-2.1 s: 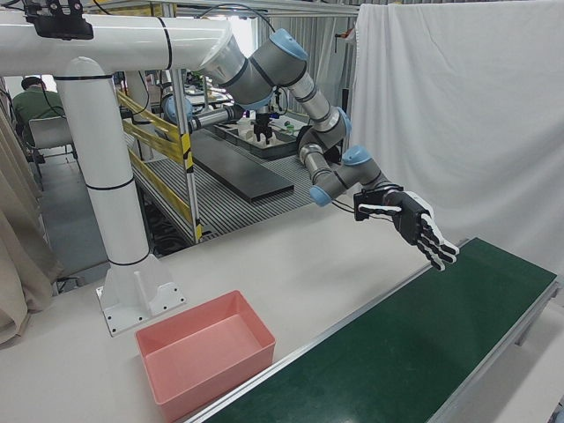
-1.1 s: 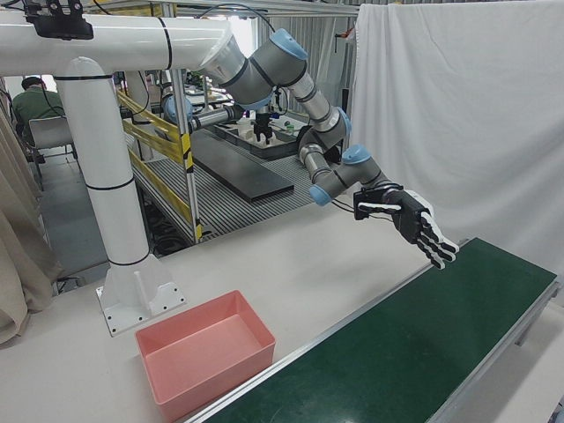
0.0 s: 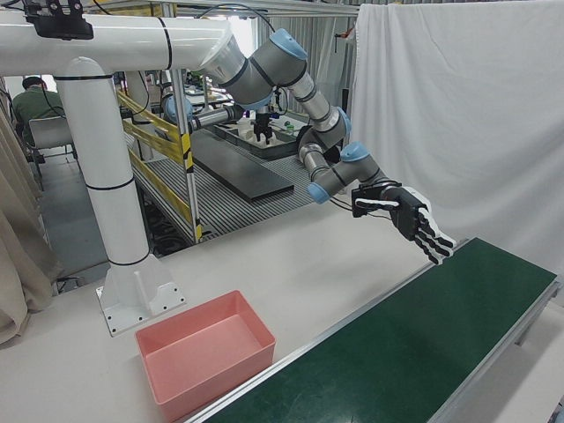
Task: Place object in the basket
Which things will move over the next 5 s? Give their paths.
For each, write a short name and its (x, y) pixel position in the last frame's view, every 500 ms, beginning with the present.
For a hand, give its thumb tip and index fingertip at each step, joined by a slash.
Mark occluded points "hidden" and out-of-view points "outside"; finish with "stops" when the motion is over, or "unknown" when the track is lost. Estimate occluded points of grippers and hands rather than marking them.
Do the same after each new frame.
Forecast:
five-fingered robot hand: (356, 203)/(456, 245) (356, 202)/(455, 244) (355, 201)/(453, 243) (354, 199)/(452, 241) (353, 198)/(451, 240) (353, 198)/(450, 240) (353, 200)/(450, 243) (354, 206)/(451, 250) (355, 212)/(452, 257) (356, 218)/(452, 263) (355, 222)/(451, 268)

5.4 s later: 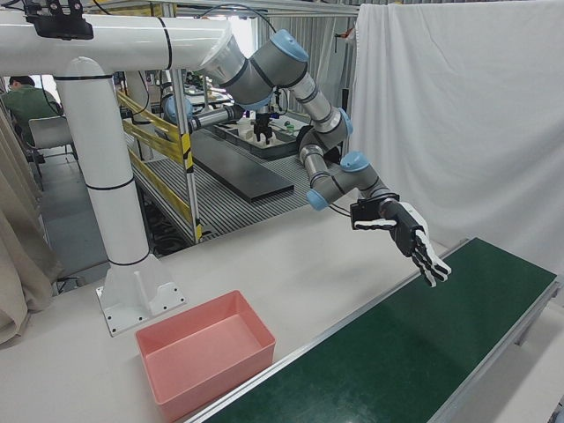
clear plastic bottle with red cap: hidden hidden hidden hidden hidden hidden hidden hidden hidden (245, 420) (260, 418)
five-fingered robot hand: (355, 226)/(450, 271) (354, 226)/(451, 273) (353, 226)/(452, 274) (348, 230)/(445, 282) (341, 235)/(437, 292) (332, 242)/(430, 304) (323, 249)/(423, 316) (318, 266)/(419, 336) (316, 289)/(418, 361) (313, 313)/(418, 386) (301, 313)/(406, 399)

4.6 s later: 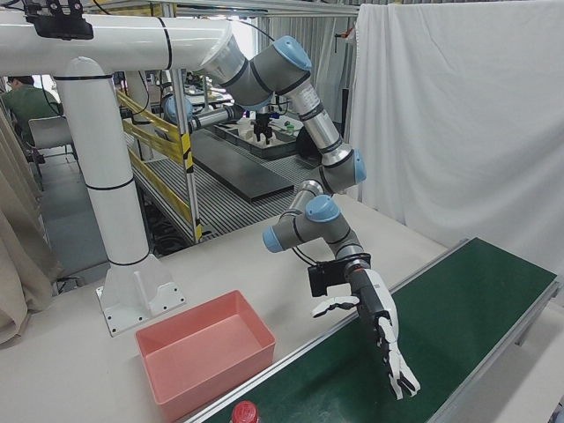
clear plastic bottle with red cap: (245, 420) (262, 417) (280, 414) (297, 407) (314, 398) (328, 388) (306, 355) (284, 321) (247, 299) (218, 313) (201, 346)
five-fingered robot hand: (313, 315)/(418, 389) (299, 313)/(405, 401) (286, 311)/(392, 412) (282, 322)/(384, 417) (281, 337)/(379, 420) (279, 350)/(371, 420) (267, 331)/(327, 380) (254, 312)/(284, 339) (214, 290)/(234, 310) (193, 266)/(216, 296) (194, 242)/(218, 287)

